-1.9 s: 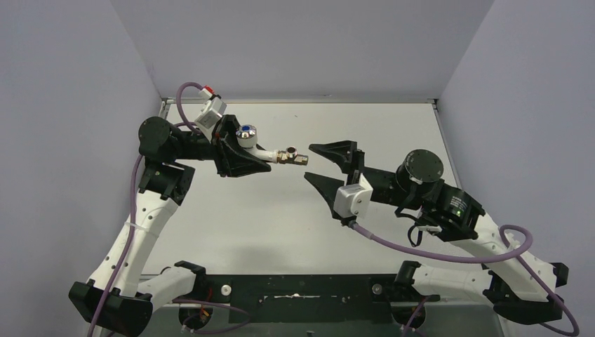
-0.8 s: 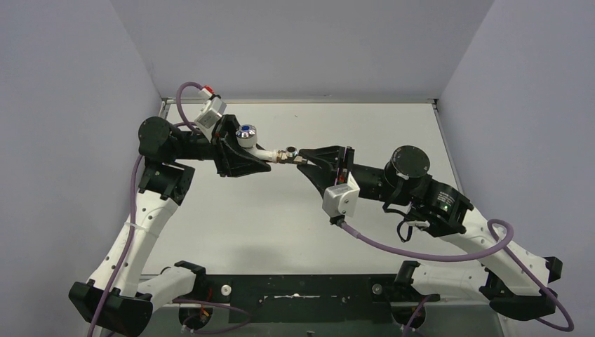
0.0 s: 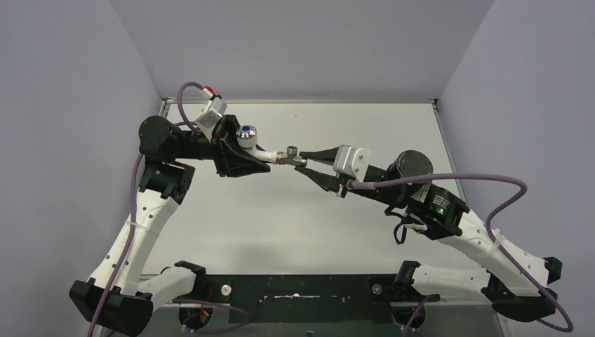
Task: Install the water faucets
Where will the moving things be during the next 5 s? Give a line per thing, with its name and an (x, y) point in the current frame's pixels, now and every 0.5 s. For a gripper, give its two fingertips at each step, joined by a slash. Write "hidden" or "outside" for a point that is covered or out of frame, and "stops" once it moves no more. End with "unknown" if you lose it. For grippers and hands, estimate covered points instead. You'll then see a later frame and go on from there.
robot's right gripper: (296, 163)/(298, 155) (296, 162)/(299, 156) (306, 163)/(315, 150) (315, 170)/(326, 146) (299, 169)/(302, 150) (297, 164)/(300, 152) (297, 160)/(298, 154) (295, 163)/(297, 157) (296, 160)/(299, 155) (300, 162)/(308, 150) (314, 165)/(325, 137)

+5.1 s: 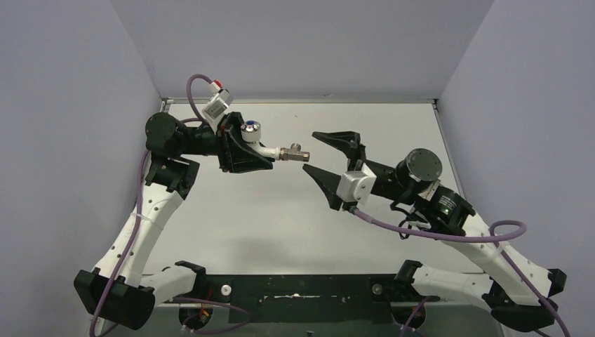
white faucet with chrome knob: (256, 143) (257, 143) (257, 144) (257, 145) (259, 146) (259, 148) (258, 136) (277, 146) (275, 167) (273, 176) (274, 182)
metal tee pipe fitting: (295, 154) (295, 155) (295, 156) (295, 158) (296, 159) (296, 161) (296, 145) (304, 150) (291, 166) (285, 170) (285, 176)
robot's left gripper: (275, 159)/(274, 163) (275, 160)/(274, 164) (275, 161)/(273, 165) (275, 162)/(273, 166) (274, 163)/(273, 167) (273, 165)/(273, 169) (274, 152)/(275, 156) (285, 157)/(288, 160) (276, 175)/(280, 177) (272, 179)/(276, 180) (272, 185)/(276, 187)
robot's right gripper: (305, 162)/(313, 135) (293, 166)/(296, 144) (285, 159)/(286, 147) (286, 155)/(287, 148) (286, 159)/(288, 151) (285, 164)/(287, 153) (308, 174)/(320, 144) (329, 172)/(358, 154) (359, 171)/(387, 173) (356, 188)/(381, 190) (356, 188)/(382, 190)

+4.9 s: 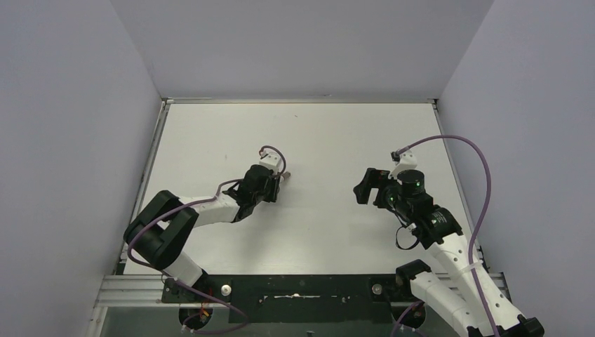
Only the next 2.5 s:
robot's left gripper: (272, 185)/(276, 187) (271, 189)/(275, 190) (268, 190)/(276, 192) (261, 174)/(277, 178) (232, 167)/(253, 170) (211, 182)/(232, 181)
robot's right gripper: (356, 188)/(382, 190) (355, 189)/(381, 191) (355, 189)/(380, 191) (360, 185)/(386, 187) (378, 168)/(408, 173) (393, 166)/(423, 171)

